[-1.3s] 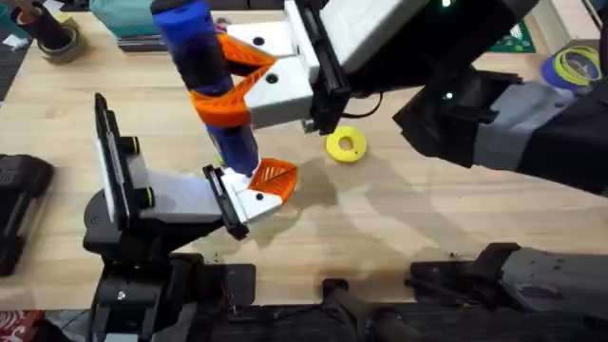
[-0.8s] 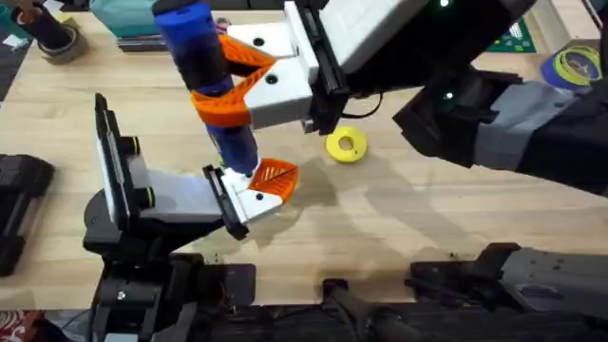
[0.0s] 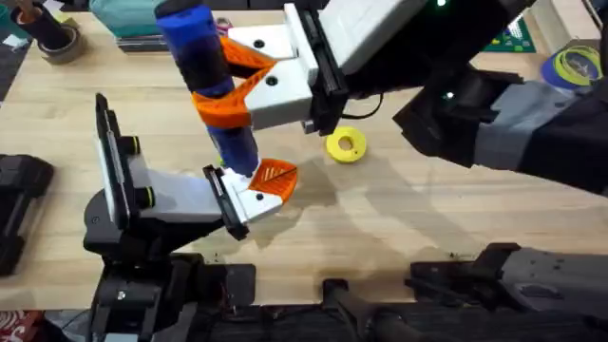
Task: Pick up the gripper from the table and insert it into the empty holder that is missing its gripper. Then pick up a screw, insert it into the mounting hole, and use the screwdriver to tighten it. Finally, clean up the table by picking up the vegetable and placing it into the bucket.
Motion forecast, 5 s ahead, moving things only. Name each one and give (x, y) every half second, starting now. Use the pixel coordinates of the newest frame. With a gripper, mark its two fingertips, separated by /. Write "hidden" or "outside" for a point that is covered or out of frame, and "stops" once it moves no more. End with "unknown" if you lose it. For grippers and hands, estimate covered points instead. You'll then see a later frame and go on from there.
blue electric screwdriver: (213, 94) (213, 96) (226, 24) (269, 12) (324, 31) (366, 64) (408, 97) (416, 109) stops
left gripper: (296, 166)/(297, 168) (296, 166)/(297, 168) (296, 166)/(297, 168) (296, 166)/(297, 168) (296, 166)/(297, 168) (296, 166)/(297, 168) (296, 166)/(297, 168) (296, 166)/(297, 168) (291, 157)/(303, 179) (269, 129)/(305, 178) (235, 92)/(286, 132)
right gripper: (192, 95)/(196, 51) (193, 97)/(196, 53) (199, 10)/(205, 0) outside outside outside (393, 111)/(404, 94) (392, 126)/(405, 94) (396, 116)/(413, 69) (422, 77)/(436, 39) (477, 49)/(481, 28)

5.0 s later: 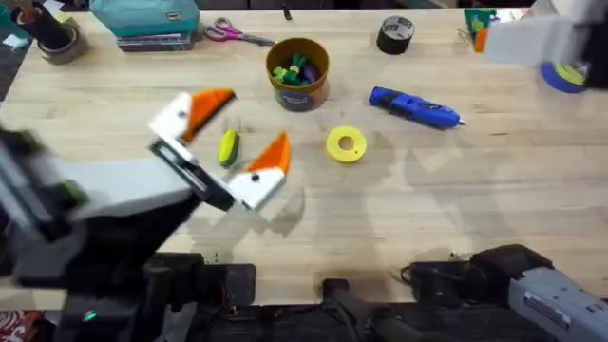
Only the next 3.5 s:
yellow and green toy corn: (228, 148) (228, 148) (228, 148) (228, 148) (228, 148) (221, 138) (231, 83) (248, 19)
left gripper: (235, 92)/(286, 132) (206, 104)/(265, 129) (177, 116)/(243, 125) (184, 144)/(241, 150) (198, 149)/(242, 155) (210, 137)/(229, 142) (220, 78)/(241, 83) (237, 11)/(258, 17)
right gripper: (477, 49)/(481, 28) (468, 94)/(471, 76) (459, 139)/(461, 123) stops

